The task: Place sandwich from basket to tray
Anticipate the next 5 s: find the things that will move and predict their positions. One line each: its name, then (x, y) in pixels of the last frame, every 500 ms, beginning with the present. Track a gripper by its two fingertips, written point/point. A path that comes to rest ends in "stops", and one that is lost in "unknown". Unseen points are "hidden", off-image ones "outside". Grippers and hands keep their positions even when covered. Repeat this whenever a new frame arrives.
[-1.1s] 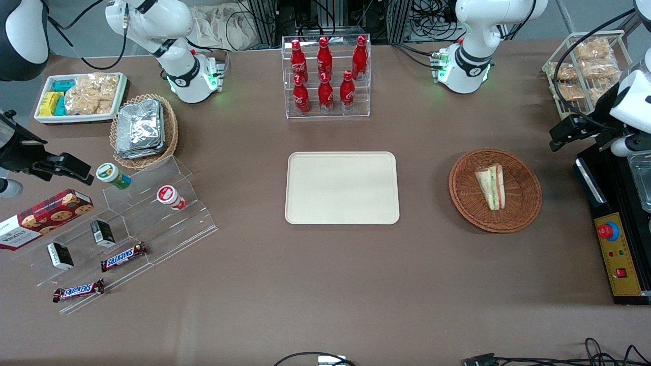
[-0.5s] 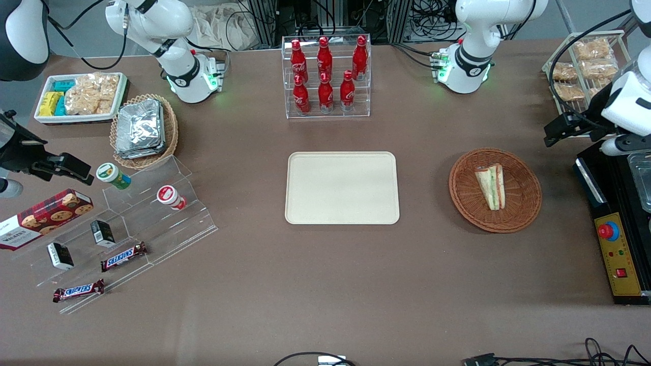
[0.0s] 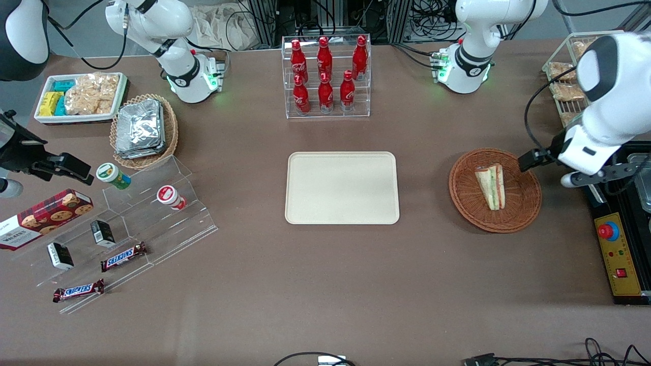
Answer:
wrapped sandwich: (491, 186) (491, 186) (491, 186) (495, 184) (511, 174) (535, 160) (558, 148) (522, 153) (448, 158) (396, 171) (383, 187)
gripper: (522, 169)/(555, 162) (493, 184)/(521, 178) (481, 186)/(507, 180) (481, 185)/(500, 181) (492, 181)/(498, 180) (540, 143)/(547, 142) (556, 144)/(564, 143) (529, 144)/(537, 144) (432, 138)/(440, 139) (390, 160)/(396, 160) (376, 181)/(381, 180)

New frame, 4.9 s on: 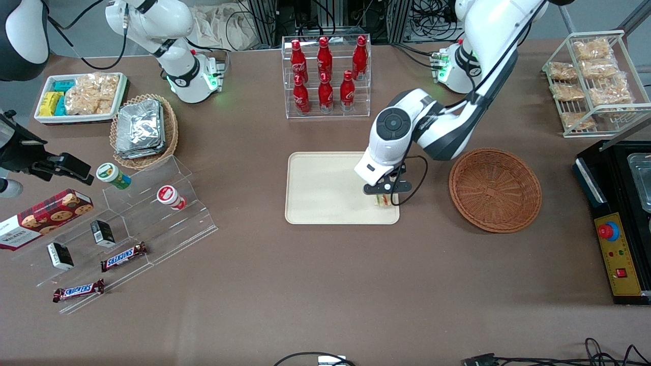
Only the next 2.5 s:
gripper: (377, 179)/(382, 178) (375, 185)/(380, 185) (370, 186)/(384, 184) (370, 187)/(398, 183) (398, 165)/(434, 160) (503, 160)/(543, 155)

